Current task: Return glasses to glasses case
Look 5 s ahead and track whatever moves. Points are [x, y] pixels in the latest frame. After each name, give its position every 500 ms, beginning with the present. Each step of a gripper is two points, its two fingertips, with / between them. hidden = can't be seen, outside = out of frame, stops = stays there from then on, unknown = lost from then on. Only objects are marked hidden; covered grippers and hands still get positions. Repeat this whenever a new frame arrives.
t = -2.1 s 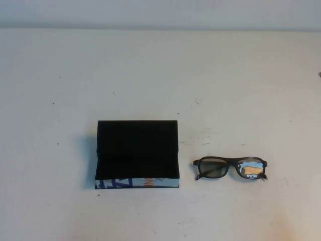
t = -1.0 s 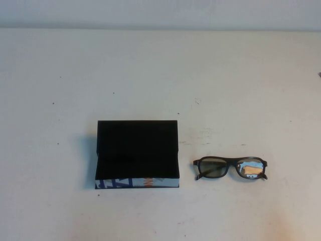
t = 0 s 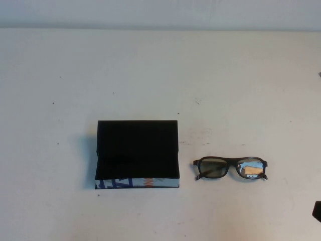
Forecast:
dark sunglasses: [231, 168] [231, 168] [231, 168] [231, 168] [231, 168] [231, 168] [232, 170] [233, 166] [210, 159] [161, 167] [141, 174]
robot's right gripper: outside [282, 189]/[282, 189] [243, 171]/[242, 158] [230, 171]/[228, 153] [234, 172]/[231, 154] [233, 177]/[230, 160] [232, 173]/[231, 166] [241, 174]/[241, 172] [191, 150]/[190, 148] [140, 164]/[139, 162] [140, 168]/[140, 166]

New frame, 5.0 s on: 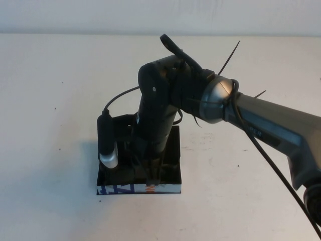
dark sunglasses: [141, 174] [141, 173] [142, 174] [142, 173] [141, 172] [141, 172] [140, 170] [139, 167] stops
robot's left gripper: outside outside outside outside outside outside outside outside outside outside [17, 196]/[17, 196]
robot's right gripper: [140, 168]/[140, 166] [140, 168]/[140, 165] [142, 169]/[142, 166] [140, 163]/[139, 161] [141, 167]/[141, 165] [141, 170]/[139, 155] [150, 135]/[151, 131] [211, 150]/[211, 150] [203, 133]/[203, 133] [205, 137]/[205, 137] [196, 142]/[196, 142]

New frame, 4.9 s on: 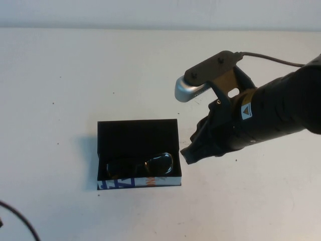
dark sunglasses: [139, 167] [139, 167] [140, 169] [141, 171] [141, 172] [141, 172] [141, 174] [141, 175] [140, 175] hidden hidden
black glasses case: [138, 154] [138, 154] [139, 156] [140, 159] [140, 160] [140, 160] [140, 161] [140, 164] [138, 170] stops
robot's left gripper: outside [88, 192]/[88, 192] [131, 199]/[131, 199] [135, 204]/[135, 204] [137, 192]/[137, 192] [135, 191]/[135, 191] [135, 191]/[135, 191] [132, 190]/[132, 190] [132, 190]/[132, 190] [132, 190]/[132, 190] [129, 177]/[129, 177]
robot's right gripper: [196, 142]/[197, 142] [196, 124]/[196, 124] [171, 96]/[171, 96] [157, 105]/[158, 105] [153, 105]/[154, 105] [151, 110]/[151, 110] [147, 119]/[147, 119] [144, 127]/[144, 127] [130, 145]/[130, 145] [135, 174]/[135, 173] [136, 177]/[136, 177]

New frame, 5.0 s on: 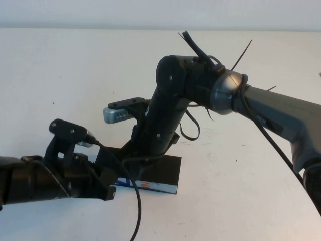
robot's left gripper: [129, 177]/[129, 177] [98, 131]/[98, 131] outside [3, 197]/[3, 197] [3, 198]/[3, 198] [3, 198]/[3, 198] [2, 198]/[2, 198] [2, 198]/[2, 198] [2, 198]/[2, 198] [2, 198]/[2, 198] outside
robot's right gripper: [136, 177]/[136, 177] [147, 138]/[147, 138] [230, 123]/[230, 123] [308, 183]/[308, 183] [316, 213]/[316, 213] outside outside outside outside stops

